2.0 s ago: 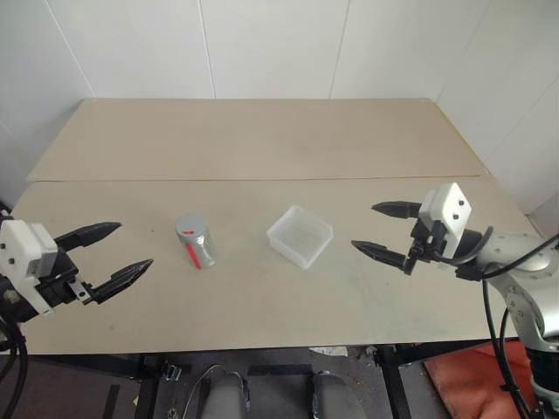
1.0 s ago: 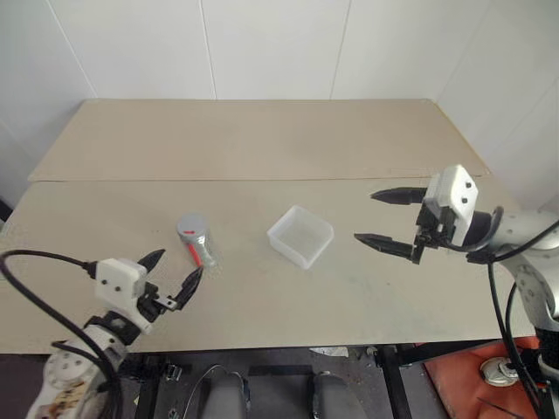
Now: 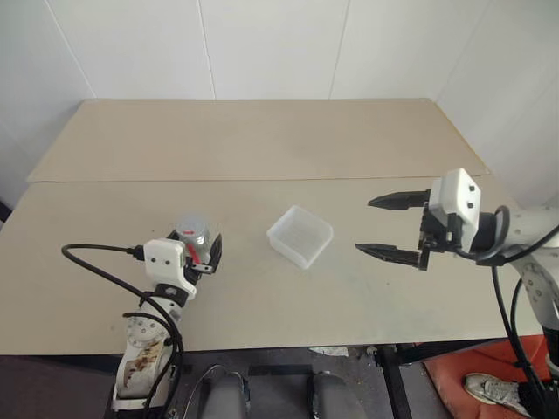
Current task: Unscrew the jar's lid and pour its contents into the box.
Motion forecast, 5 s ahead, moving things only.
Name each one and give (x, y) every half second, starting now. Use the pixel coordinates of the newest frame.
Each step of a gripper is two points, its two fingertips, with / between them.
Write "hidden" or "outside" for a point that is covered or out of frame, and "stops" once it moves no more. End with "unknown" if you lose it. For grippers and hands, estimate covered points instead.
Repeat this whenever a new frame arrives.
silver jar with red stripe: (197, 244) (210, 230) (226, 212) (249, 201) (259, 202) (266, 203) (267, 215) (268, 227) (259, 224) (257, 220) (252, 219)
gray lid with red mark: (190, 227) (204, 209) (222, 186) (247, 172) (256, 173) (263, 175) (265, 187) (267, 200) (257, 197) (254, 193) (250, 191)
left gripper: (179, 228)/(220, 233) (201, 212)/(233, 222) (226, 192)/(247, 207) (257, 180)/(268, 199) (265, 182)/(275, 202) (271, 184)/(281, 204) (275, 198)/(282, 219) (279, 211)/(283, 234) (270, 207)/(276, 229) (265, 202)/(273, 223) (261, 201)/(269, 223)
right gripper: (367, 203)/(355, 246) (345, 189)/(331, 230) (317, 169)/(301, 209) (284, 153)/(266, 191) (268, 154)/(249, 189) (256, 155)/(236, 188) (252, 170)/(248, 208) (248, 184)/(261, 228) (256, 174)/(259, 218) (239, 162)/(219, 199) (243, 167)/(226, 203)

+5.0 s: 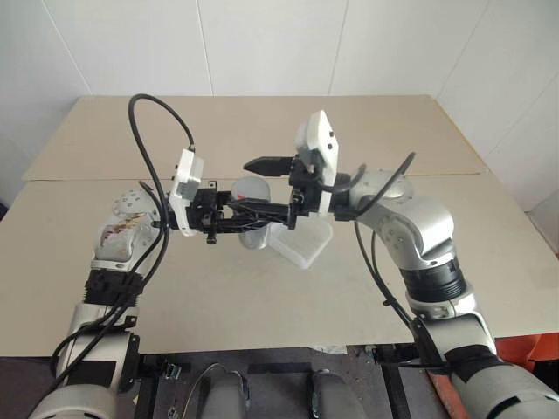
silver jar with red stripe: (252, 219) (234, 221) (246, 216) (248, 216) (240, 218) (233, 225) (247, 219) (245, 218) (240, 218) stops
gray lid with red mark: (250, 191) (230, 193) (241, 188) (243, 187) (236, 190) (228, 197) (242, 191) (240, 190) (237, 190) stops
left gripper: (261, 201)/(269, 223) (244, 202)/(253, 224) (252, 197)/(261, 219) (254, 196)/(264, 218) (248, 199)/(258, 221) (243, 206)/(252, 229) (256, 200)/(265, 221) (254, 198)/(263, 220) (250, 199)/(259, 221) stops
right gripper: (243, 167)/(226, 203) (285, 158)/(268, 189) (246, 159)/(231, 199) (227, 163)/(211, 201) (248, 165)/(235, 200) (279, 157)/(264, 190) (243, 157)/(228, 197) (230, 163)/(215, 201) (247, 166)/(232, 203) (263, 166)/(248, 204) (260, 172)/(246, 213)

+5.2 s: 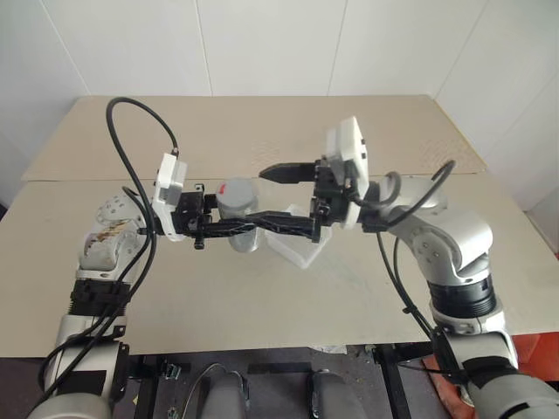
silver jar with red stripe: (241, 222) (242, 223) (242, 223) (243, 227) (239, 224) (233, 210) (237, 181) (270, 173) (306, 183) (272, 187) (239, 190)
gray lid with red mark: (237, 194) (238, 196) (238, 196) (248, 181) (307, 180) (362, 227) (370, 244) stops
left gripper: (249, 203)/(259, 224) (251, 204)/(260, 227) (251, 204)/(260, 227) (252, 210)/(262, 233) (250, 209)/(259, 231) (241, 195)/(253, 215) (246, 162)/(255, 183) (284, 164)/(285, 180) (327, 190)/(321, 198) (278, 184)/(287, 191) (229, 178)/(254, 184)
right gripper: (259, 175)/(245, 216) (236, 170)/(222, 212) (230, 174)/(217, 210) (236, 160)/(225, 190) (300, 162)/(285, 184) (359, 214)/(339, 229) (364, 220)/(342, 238) (361, 210)/(341, 233) (357, 208)/(340, 236) (353, 205)/(335, 233) (349, 202)/(329, 230)

